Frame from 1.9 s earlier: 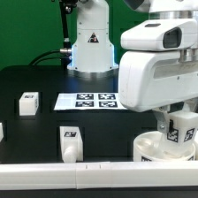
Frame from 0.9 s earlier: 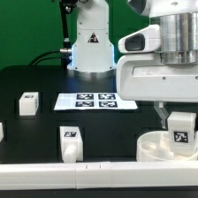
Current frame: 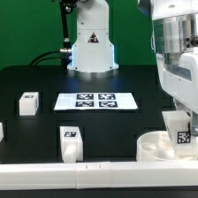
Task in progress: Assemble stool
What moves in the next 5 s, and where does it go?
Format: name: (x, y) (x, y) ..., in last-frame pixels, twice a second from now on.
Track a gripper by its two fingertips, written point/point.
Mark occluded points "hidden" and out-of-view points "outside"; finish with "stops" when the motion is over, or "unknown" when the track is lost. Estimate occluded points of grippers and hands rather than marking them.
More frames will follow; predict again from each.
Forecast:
white stool leg: (182, 134) (182, 134) (182, 134) (182, 134) (182, 134) (182, 135) (181, 135) (180, 135) (184, 135) (183, 134) (187, 135)
gripper: (186, 125)/(194, 132) (175, 106)/outside (166, 107)/outside (167, 115)/outside (178, 124)/(195, 112) (176, 132)/(185, 120) (171, 129)/(185, 124) (168, 129)/(190, 127) (175, 126)/(196, 128) (177, 124)/(194, 128) (191, 123)/(192, 129)

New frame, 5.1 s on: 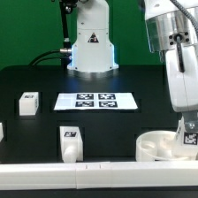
white stool leg: (187, 136) (188, 136) (188, 136) (188, 136) (188, 136) (188, 136) (188, 136) (187, 136) (183, 134) (173, 135) (159, 136)
gripper: (192, 123)/(193, 129) (180, 112)/outside (176, 109)/outside (175, 115)/outside (180, 117)/outside (181, 122)/outside (194, 145)/(191, 131) (187, 141)/(191, 135) (175, 140)/(192, 137) (158, 139)/(180, 141) (151, 138)/(170, 143)

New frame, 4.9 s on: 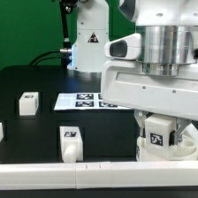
white stool leg: (160, 136) (155, 137) (153, 137) stops
white stool leg: (71, 144) (71, 144) (71, 144) (71, 144) (71, 144) (71, 144) (72, 138) (74, 128) (75, 118) (80, 118) (84, 118)
gripper: (151, 138)/(171, 143) (145, 138)/(161, 144) (132, 122)/(169, 131) (111, 98)/(155, 100) (55, 121)/(96, 118) (53, 134)/(91, 128) (52, 149)/(89, 145) (62, 142)/(80, 139) (66, 123)/(81, 118) (86, 121)/(91, 115) (76, 122)/(75, 115)

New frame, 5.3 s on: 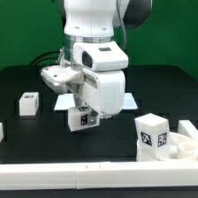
white stool leg: (86, 118) (81, 118) (76, 119) (77, 123) stops
gripper: (89, 122)/(82, 116) (84, 122)/(72, 116) (82, 122)/(67, 119) (88, 122)/(61, 115) (90, 111)/(64, 99) (74, 112)/(66, 99) (60, 109)/(71, 96) (53, 105)/(80, 97) (42, 103)/(80, 101) (50, 115)/(81, 119) (58, 119)/(89, 123)

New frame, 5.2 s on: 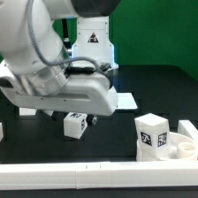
white stool leg: (76, 123) (76, 123) (76, 123) (79, 120) (93, 104) (107, 88) (123, 74) (151, 77) (176, 88) (187, 95) (194, 104)
gripper: (59, 119)/(89, 122) (60, 113)/(89, 117) (62, 121)/(89, 128) (67, 124)/(90, 130) (72, 116)/(86, 119) (81, 89)/(97, 89) (120, 69)/(140, 69) (133, 72)/(154, 72) (168, 84)/(189, 85) (184, 91)/outside (190, 95)/outside

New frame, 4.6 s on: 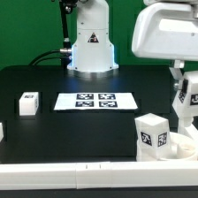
white stool leg: (153, 137) (153, 137) (153, 137) (153, 137) (154, 136) (155, 135) (157, 136) (159, 136) (160, 136) stops
white stool leg: (190, 97) (196, 106) (193, 108) (192, 113) (193, 117) (195, 120) (194, 123) (192, 127) (192, 126) stops
gripper: (186, 92)/outside (192, 97)/outside (189, 100)/outside (189, 108)/outside (193, 113)/outside (194, 114)/outside (191, 115)/outside (191, 121)/outside (191, 120)/outside (191, 119)/outside (189, 120)/outside

